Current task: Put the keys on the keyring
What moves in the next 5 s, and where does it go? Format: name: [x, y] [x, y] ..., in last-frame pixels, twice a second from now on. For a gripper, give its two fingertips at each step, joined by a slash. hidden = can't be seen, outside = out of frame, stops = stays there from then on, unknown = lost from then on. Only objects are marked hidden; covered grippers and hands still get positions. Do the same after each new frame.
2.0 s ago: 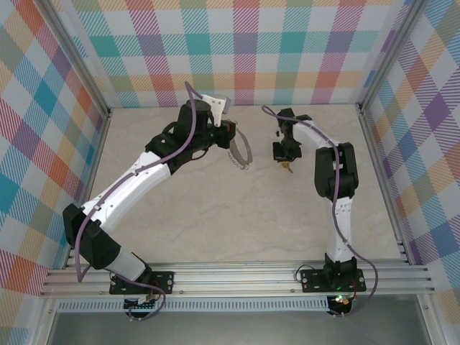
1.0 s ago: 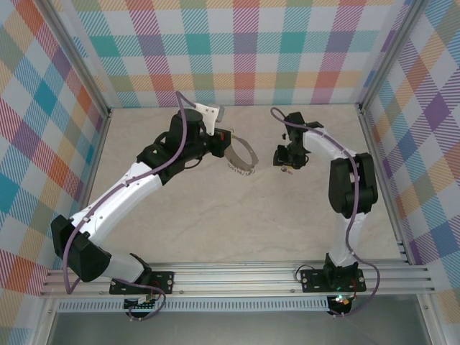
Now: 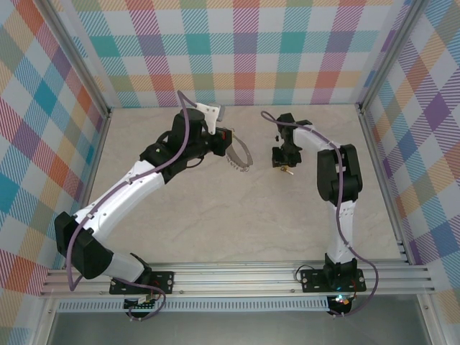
large metal keyring: [238, 149] [235, 148] [236, 148] [238, 148] [240, 149] [239, 149] [233, 147] [229, 147] stops
key with pink tag: [287, 170] [285, 170] [282, 176] [280, 190] [276, 201] [273, 202] stops
robot's left gripper: [230, 133]/[230, 133] [228, 130]/[229, 130] [229, 130]/[230, 130] [231, 130]/[231, 130] [231, 130]/[231, 130] [230, 130]/[230, 130] [222, 128]/[222, 128] [219, 128]/[219, 128] stops
robot's right gripper: [277, 167]/[285, 166] [280, 166]/[282, 166] [280, 167]/[280, 167] [272, 170]/[272, 170] [273, 198]/[273, 198] [272, 192]/[281, 194] [263, 200]/[272, 201] [263, 200]/[270, 200] [264, 200]/[269, 201] [268, 201]/[269, 201] [263, 200]/[270, 200]

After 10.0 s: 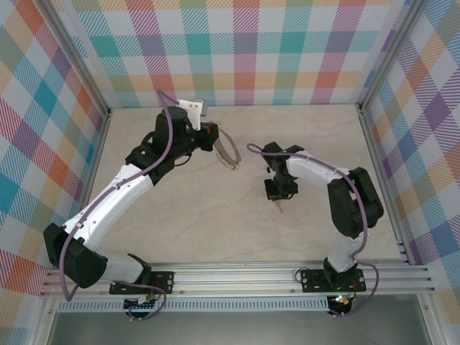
large metal keyring: [226, 146] [230, 147] [234, 147] [243, 147] [252, 147] [260, 141] [260, 144] [261, 145] [259, 145] stops
key with pink tag: [278, 206] [274, 184] [270, 163] [274, 145] [276, 134] [275, 121] [272, 125] [267, 128] [267, 129] [263, 129] [260, 131]
robot's left gripper: [216, 126]/[216, 126] [218, 127]/[218, 127] [223, 128]/[223, 128] [236, 128]/[236, 129] [252, 121]/[252, 121] [262, 119]/[262, 120] [261, 121]/[261, 121] [261, 122]/[261, 122] [261, 123]/[261, 123] [259, 124]/[259, 124] [256, 125]/[256, 125]
robot's right gripper: [277, 199]/[277, 199] [279, 164]/[279, 164] [270, 157]/[270, 157] [279, 140]/[279, 140] [278, 128]/[278, 128] [279, 117]/[279, 117] [274, 119]/[274, 119] [266, 121]/[266, 121] [264, 121]/[264, 121] [265, 123]/[265, 123] [265, 125]/[265, 125]

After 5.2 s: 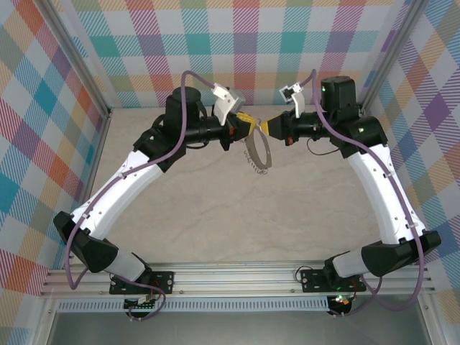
large metal keyring: [257, 145] [254, 142] [257, 137] [264, 135] [265, 130] [267, 126] [264, 128] [261, 125] [261, 125] [264, 124] [255, 127]
key with pink tag: [259, 132] [259, 127] [261, 121] [264, 118] [267, 114] [270, 109] [268, 112] [267, 114] [266, 113] [270, 111] [268, 119]
robot's left gripper: [255, 123]/[255, 123] [255, 119]/[255, 119] [256, 111]/[256, 111] [257, 102]/[257, 102] [262, 98]/[262, 98] [263, 99]/[263, 99] [264, 99]/[264, 99] [263, 98]/[263, 98] [261, 96]/[262, 98] [243, 89]/[251, 95] [240, 95]/[248, 104]
robot's right gripper: [263, 126]/[263, 126] [261, 127]/[261, 127] [277, 112]/[280, 111] [276, 101]/[279, 101] [275, 93]/[277, 94] [270, 96]/[271, 96] [267, 97]/[268, 98] [266, 103]/[266, 103] [267, 102]/[267, 102] [269, 101]/[269, 101] [267, 108]/[267, 108]

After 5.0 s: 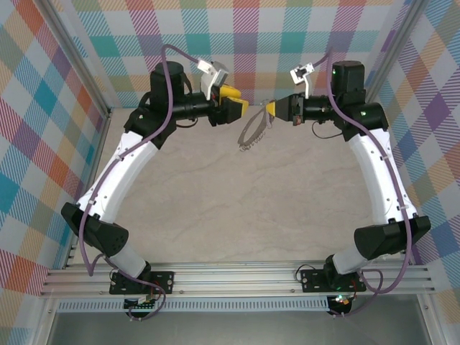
large metal keyring: [255, 127] [252, 132] [250, 138] [250, 141] [255, 139] [256, 132] [256, 124] [257, 119] stops
key with pink tag: [268, 119] [265, 123] [262, 127] [260, 129] [260, 129] [260, 118] [261, 109] [262, 105] stops
robot's left gripper: [240, 95]/[247, 104] [247, 104]/[252, 114] [251, 109]/[254, 117] [254, 113]/[255, 117] [256, 117]/[256, 117] [256, 109]/[257, 109] [256, 97]/[256, 97] stops
robot's right gripper: [267, 108]/[267, 108] [259, 120]/[259, 120] [259, 121]/[259, 121] [258, 120]/[258, 120] [258, 120]/[258, 120] [268, 119]/[274, 117] [275, 110]/[281, 110] [268, 98]/[271, 100] [268, 96]/[270, 98] [276, 93]/[278, 94] [268, 97]/[270, 98]

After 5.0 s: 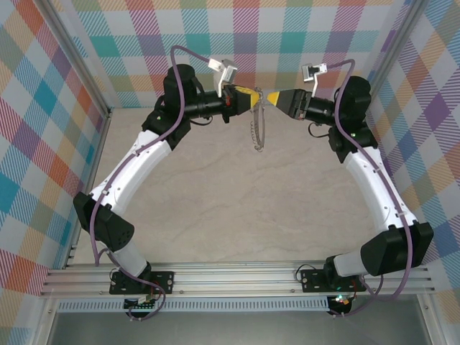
large metal keyring: [258, 119] [259, 120] [258, 119] [258, 118] [260, 112] [259, 108] [258, 107] [258, 107] stops
robot's left gripper: [258, 96]/[258, 96] [259, 97]/[259, 97] [259, 96]/[259, 96] [258, 93]/[259, 93] [259, 88]/[259, 88] [259, 84]/[259, 84] [258, 83]/[258, 83] [260, 85]/[260, 85] stops
robot's right gripper: [268, 97]/[269, 98] [266, 100]/[267, 100] [266, 102]/[266, 102] [261, 102]/[261, 102] [281, 101]/[283, 102] [266, 86]/[269, 90] [261, 99]/[265, 101] [280, 87]/[283, 90] [268, 79]/[270, 80] [267, 86]/[268, 87] [266, 85]/[267, 86]

